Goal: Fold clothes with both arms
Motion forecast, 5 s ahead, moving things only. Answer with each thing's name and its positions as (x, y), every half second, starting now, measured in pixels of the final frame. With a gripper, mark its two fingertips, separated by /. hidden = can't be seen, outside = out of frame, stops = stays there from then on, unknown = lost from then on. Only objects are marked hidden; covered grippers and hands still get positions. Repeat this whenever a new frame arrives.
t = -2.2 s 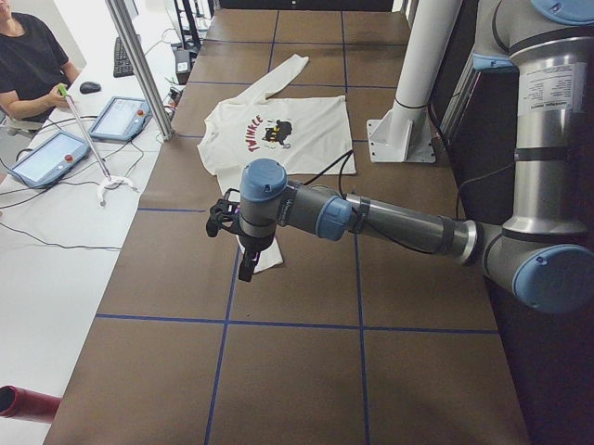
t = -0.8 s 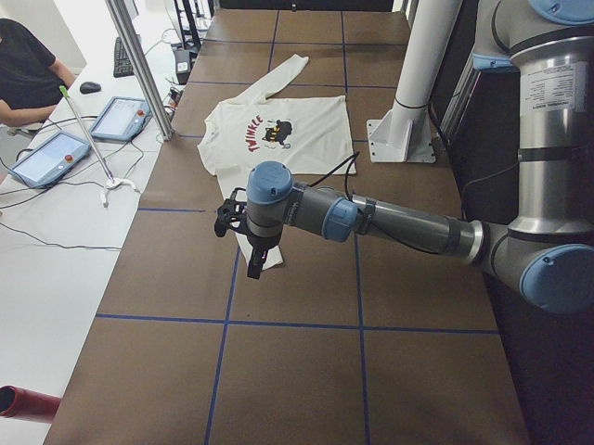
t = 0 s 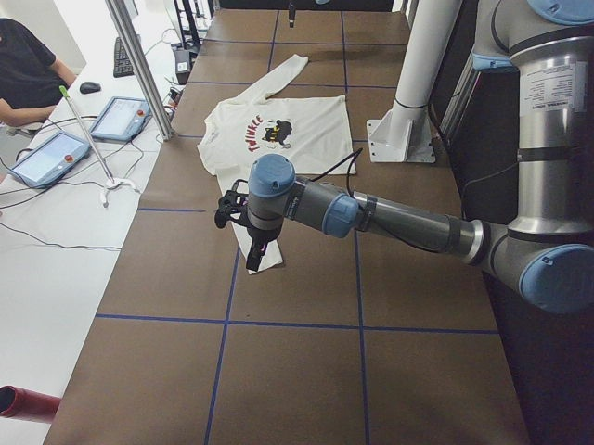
robot's right gripper: (291, 28)/(292, 21) (290, 34)/(291, 26) (288, 44)/(291, 37) (292, 54)/(295, 48) (294, 58)/(297, 53) (295, 58)/(297, 55) (295, 57)/(295, 56) (282, 69)/(282, 69) (267, 101)/(267, 101) (263, 146)/(263, 146) (269, 164)/(269, 164)

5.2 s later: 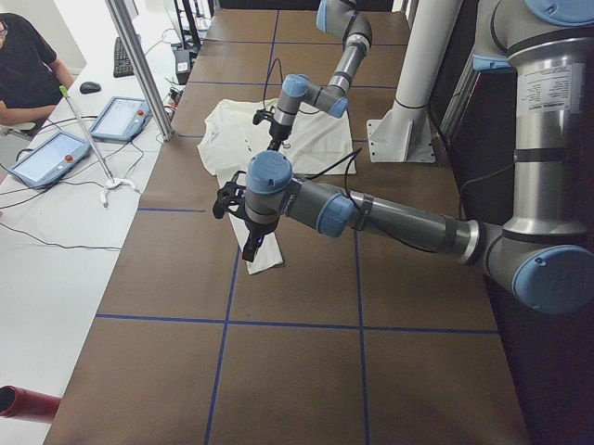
robot's left gripper: (252, 256)/(265, 227) (257, 257)/(268, 230) (249, 273)/(255, 248) (251, 275)/(255, 255) (254, 274)/(258, 261) (254, 255)/(255, 252) (256, 204)/(256, 203) (273, 127)/(273, 127) (274, 101)/(274, 100) (274, 95)/(274, 95) (273, 92)/(273, 84)
robot's right gripper: (268, 166)/(268, 165) (259, 160)/(266, 153) (261, 110)/(270, 105) (269, 92)/(277, 87) (270, 91)/(277, 87) (271, 93)/(278, 89) (272, 90)/(279, 86) (278, 69)/(283, 63) (284, 38)/(287, 32) (287, 30)/(290, 24) (288, 32)/(291, 25)

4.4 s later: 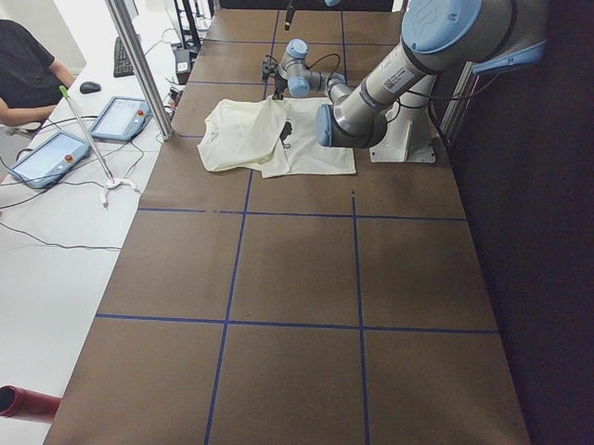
robot's left gripper: (274, 98)/(274, 98) (273, 93)/(273, 89) (274, 91)/(274, 77) (275, 118)/(276, 106) (271, 133)/(271, 120) (271, 138)/(271, 125) (271, 139)/(271, 127) (272, 141)/(272, 128) (285, 149)/(284, 135) (329, 168)/(325, 155) (352, 174)/(347, 163)
robot's right gripper: (286, 31)/(288, 25) (288, 31)/(290, 24) (291, 44)/(295, 39) (311, 76)/(318, 71) (337, 96)/(342, 89) (341, 99)/(346, 93) (341, 101)/(345, 95) (343, 99)/(343, 98) stops

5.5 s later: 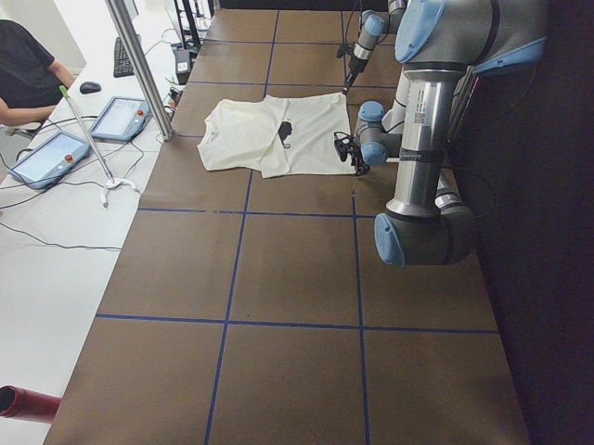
cream long-sleeve printed shirt: (276, 134) (276, 134) (277, 135) (279, 136) (270, 136) (262, 136) (255, 137) (251, 138) stops
robot's left gripper: (357, 175)/(353, 166) (356, 174)/(355, 171) (357, 168)/(357, 168) (361, 163)/(360, 162) (339, 143)/(338, 143) (280, 147)/(280, 147) (238, 162)/(238, 162) (221, 165)/(221, 165) (218, 171)/(218, 168) (228, 170)/(228, 160) (232, 166)/(232, 154)
robot's right gripper: (343, 95)/(343, 94) (343, 94)/(343, 94) (344, 93)/(345, 93) (354, 92)/(354, 92) (348, 85)/(348, 85) (305, 85)/(306, 85) (262, 86)/(262, 86) (241, 92)/(241, 92) (239, 95)/(240, 95) (254, 91)/(260, 86) (284, 97)/(291, 92)

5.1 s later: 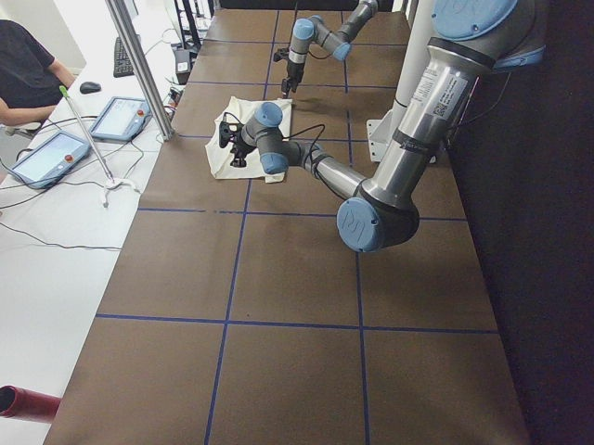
cream long-sleeve printed shirt: (251, 139) (251, 139) (251, 139) (264, 135) (313, 119) (320, 118) (323, 119) (323, 119) (318, 120) (311, 123) (303, 126)
robot's left gripper: (232, 165)/(232, 154) (233, 164)/(233, 152) (233, 166)/(233, 154) (233, 165)/(233, 154) (238, 158)/(238, 146) (268, 149)/(266, 135) (305, 148)/(300, 135) (310, 155)/(305, 142) (307, 162)/(304, 153) (305, 160)/(305, 159) (276, 157)/(276, 156)
robot's right gripper: (285, 98)/(292, 93) (285, 102)/(293, 97) (288, 106)/(293, 103) (300, 103)/(301, 103) (357, 87)/(358, 87) (356, 83)/(359, 81) (328, 73)/(337, 69) (323, 77)/(333, 73) stops

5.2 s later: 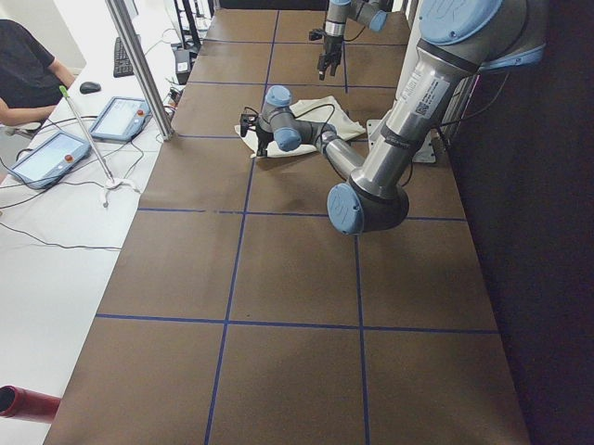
cream long-sleeve printed shirt: (300, 127) (281, 133) stops
robot's left gripper: (257, 156)/(257, 155) (221, 149)/(221, 148) (224, 147)/(225, 138) (235, 153)/(237, 132) (237, 152)/(240, 131) (239, 148)/(241, 127) stops
robot's right gripper: (321, 81)/(331, 77) (319, 84)/(329, 81) (311, 98)/(321, 94) (307, 110)/(314, 102) (301, 119)/(306, 108) (298, 106)/(301, 95) (304, 105)/(310, 97) (318, 114)/(321, 112) (326, 118)/(328, 116) stops

